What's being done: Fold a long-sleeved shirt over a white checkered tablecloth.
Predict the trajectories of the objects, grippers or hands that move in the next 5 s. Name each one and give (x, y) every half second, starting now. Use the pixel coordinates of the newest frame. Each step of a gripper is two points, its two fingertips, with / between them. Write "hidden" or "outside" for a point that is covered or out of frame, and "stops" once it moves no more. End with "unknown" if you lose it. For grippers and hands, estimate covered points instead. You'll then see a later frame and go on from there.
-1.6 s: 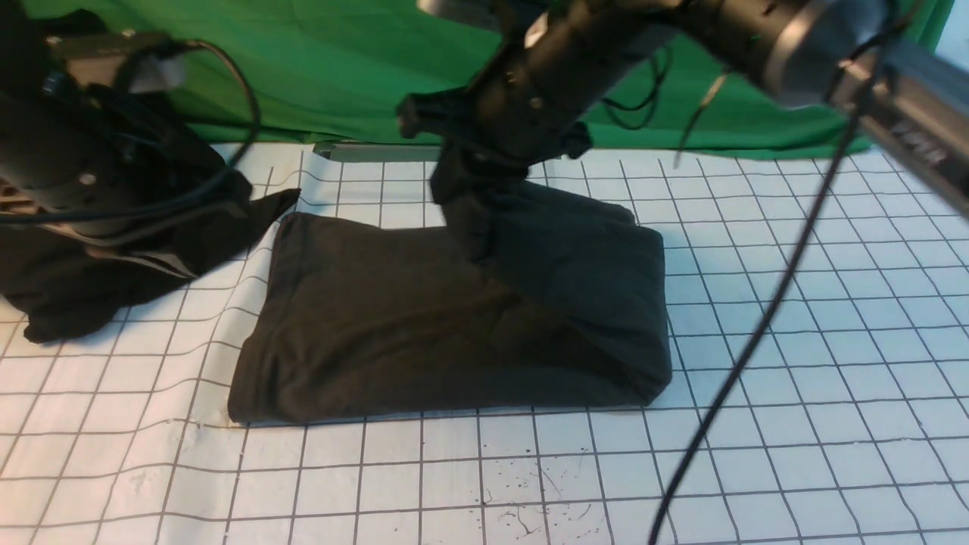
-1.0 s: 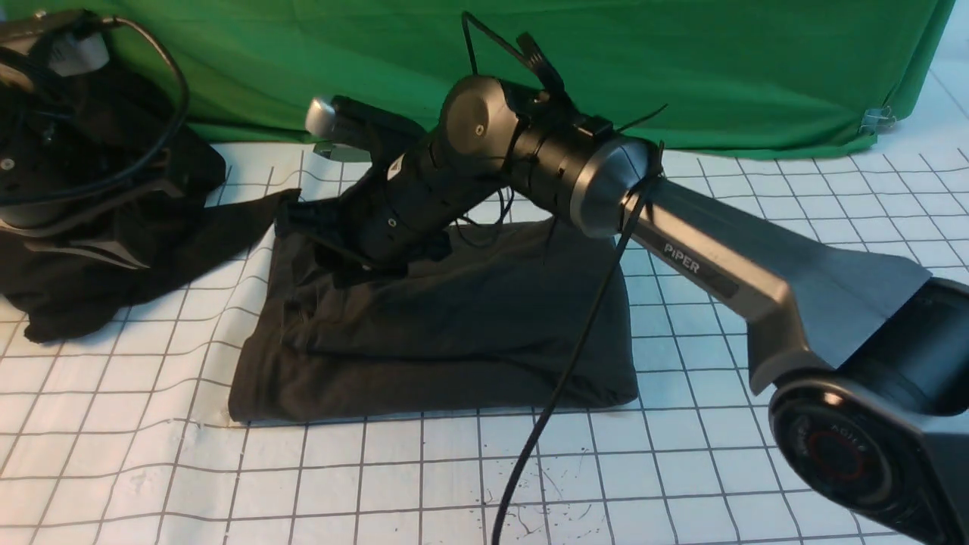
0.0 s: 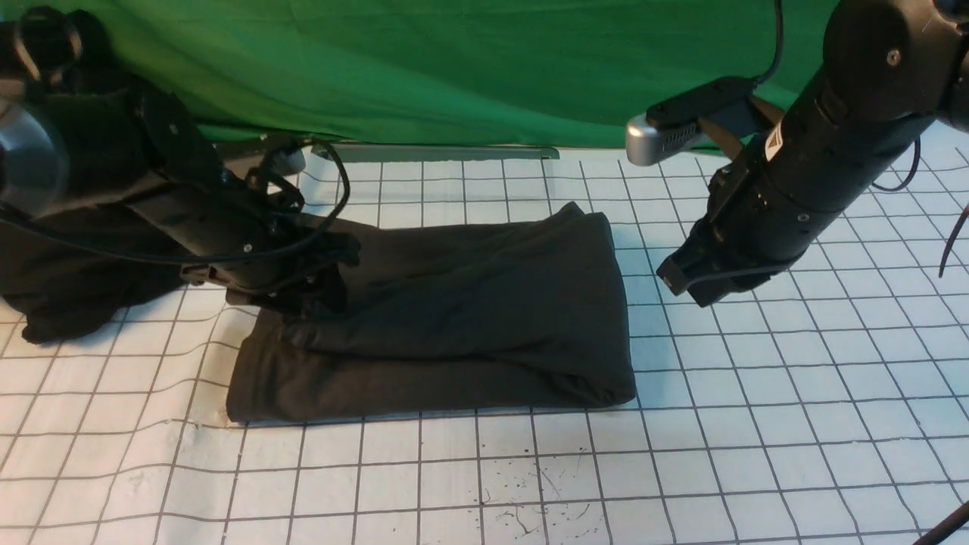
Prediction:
robot's left gripper: (306, 304)/(343, 300) (322, 334)/(333, 333) (292, 299)/(294, 299) (265, 319)/(275, 320) (232, 275)/(284, 277) (262, 311)/(291, 311) (262, 274)/(265, 274) (251, 273)/(269, 275) (293, 251)/(301, 250) (256, 349)/(257, 349) (223, 345)/(223, 345)
robot's right gripper: (699, 291)/(699, 291) (692, 284)/(692, 284) (691, 283)/(691, 283) (680, 299)/(680, 299) (673, 304)/(674, 303) (668, 296)/(670, 295) (664, 290)/(668, 288) (654, 307)/(657, 305) (581, 324)/(582, 323) (571, 392)/(571, 392) (606, 386)/(607, 386)

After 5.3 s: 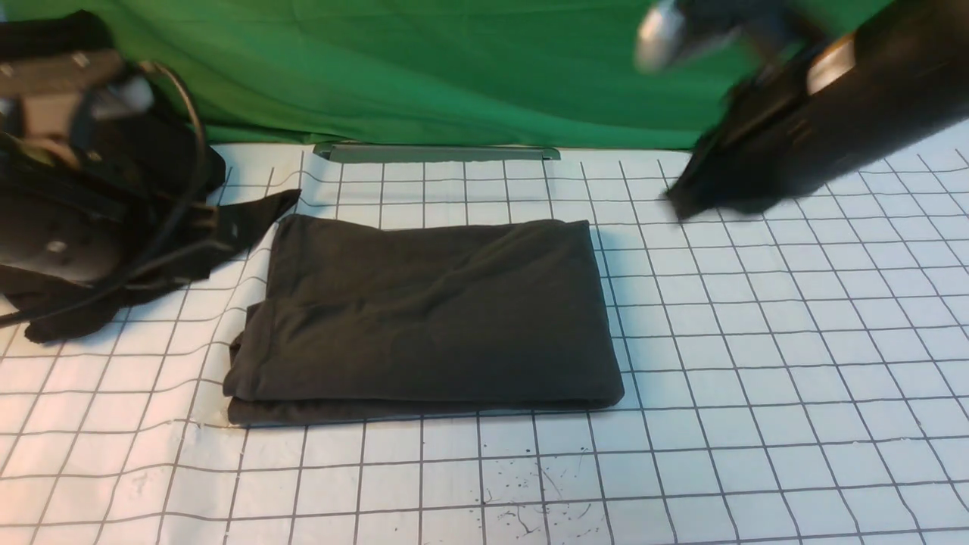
robot's left gripper: (196, 256)/(197, 256) (26, 147)/(27, 147) outside (45, 334)/(46, 334) (55, 424)/(56, 424) outside outside stops
robot's right gripper: (685, 191)/(685, 191) outside outside outside outside outside outside outside outside outside outside

